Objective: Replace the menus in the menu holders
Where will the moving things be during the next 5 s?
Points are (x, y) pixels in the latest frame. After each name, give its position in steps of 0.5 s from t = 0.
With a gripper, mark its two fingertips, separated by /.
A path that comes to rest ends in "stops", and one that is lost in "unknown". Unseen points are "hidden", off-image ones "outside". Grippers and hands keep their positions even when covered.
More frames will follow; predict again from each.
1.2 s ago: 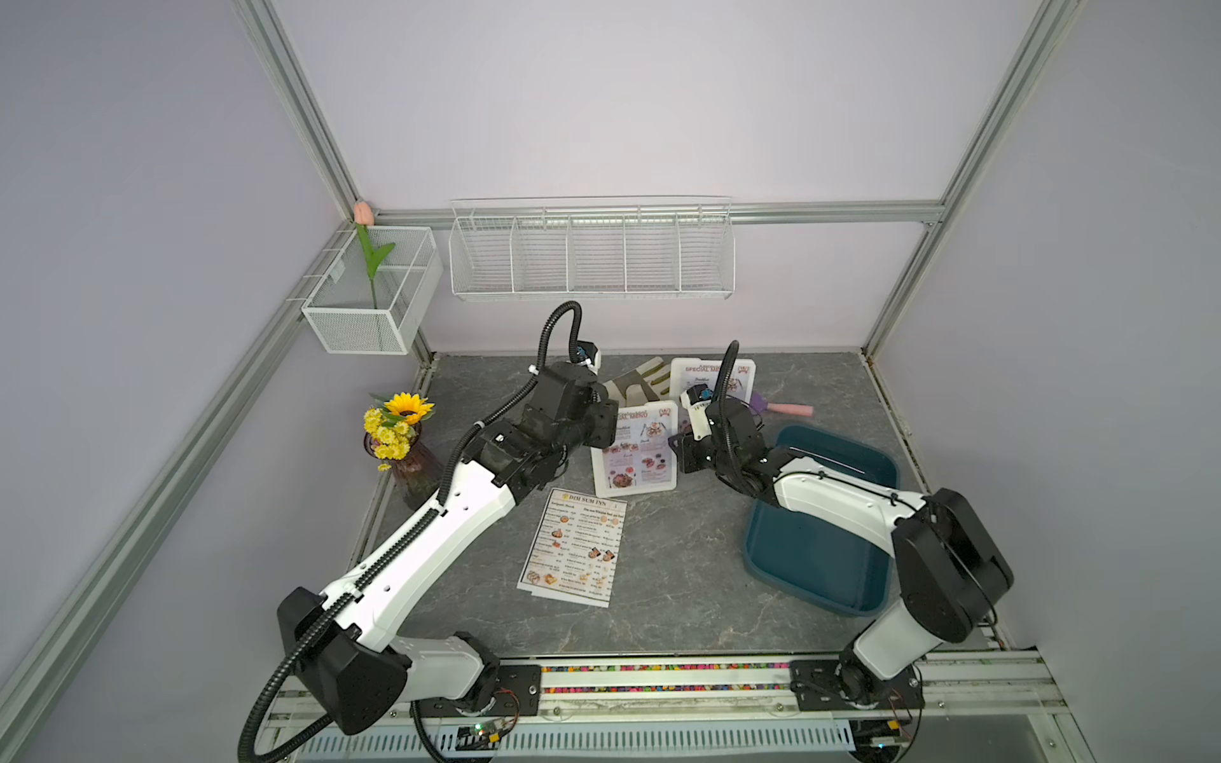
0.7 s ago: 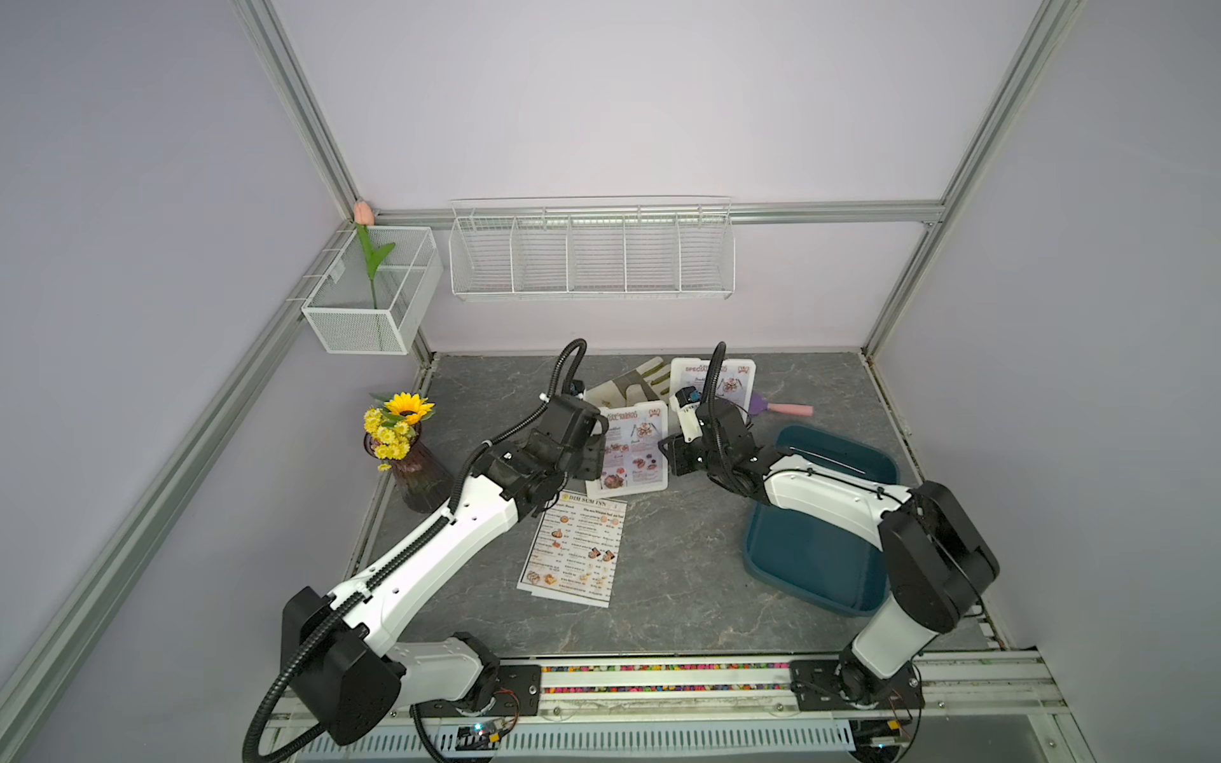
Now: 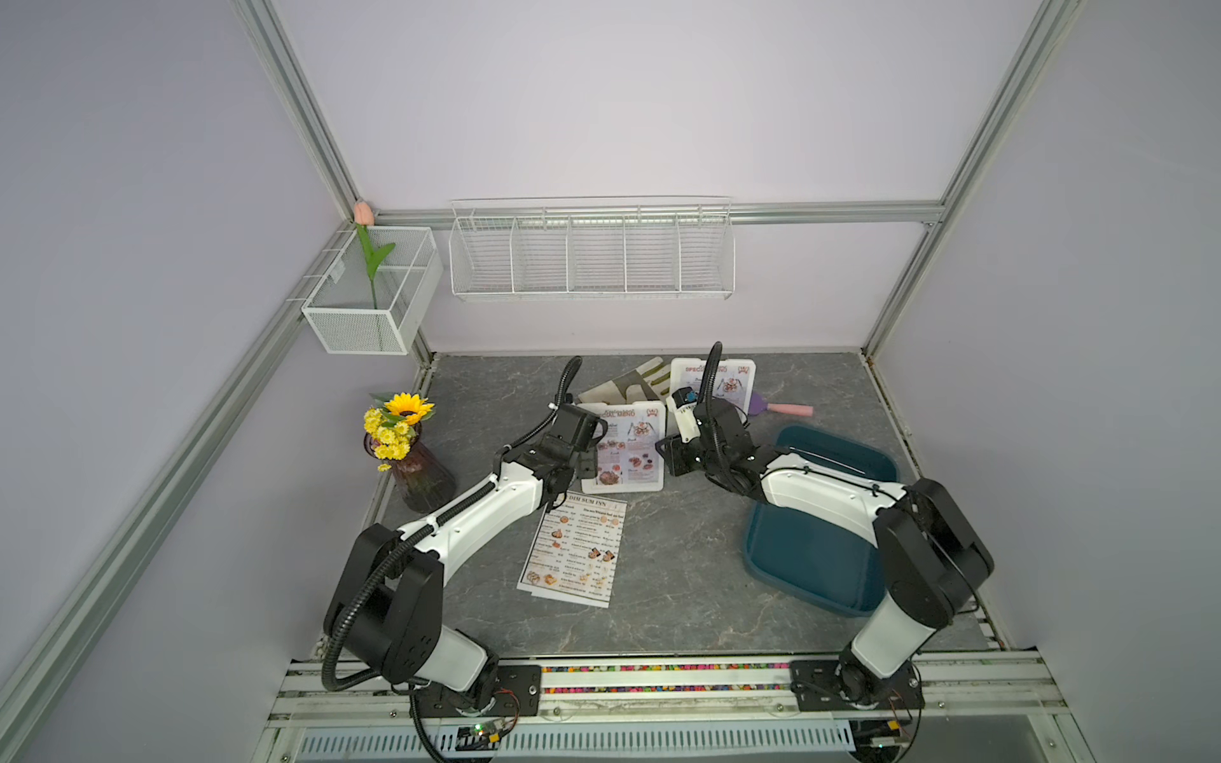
robot's left gripper: (555, 454)/(586, 453) (551, 455)/(581, 453) (539, 429)/(573, 425) (541, 399)/(577, 395) (562, 390)/(596, 388) (554, 379)/(589, 376) (553, 380)/(589, 377) (552, 380)/(588, 377) (525, 379)/(564, 374) (458, 455)/(498, 449) (456, 466)/(502, 456)
robot's right gripper: (656, 446)/(664, 444) (655, 446)/(665, 443) (659, 369)/(674, 366) (637, 393)/(651, 389) (666, 374)/(684, 370) (706, 341)/(725, 336) (697, 350)/(714, 344) (734, 352)/(752, 348) (758, 346)/(796, 343) (810, 432)/(855, 437) (808, 467)/(850, 471)

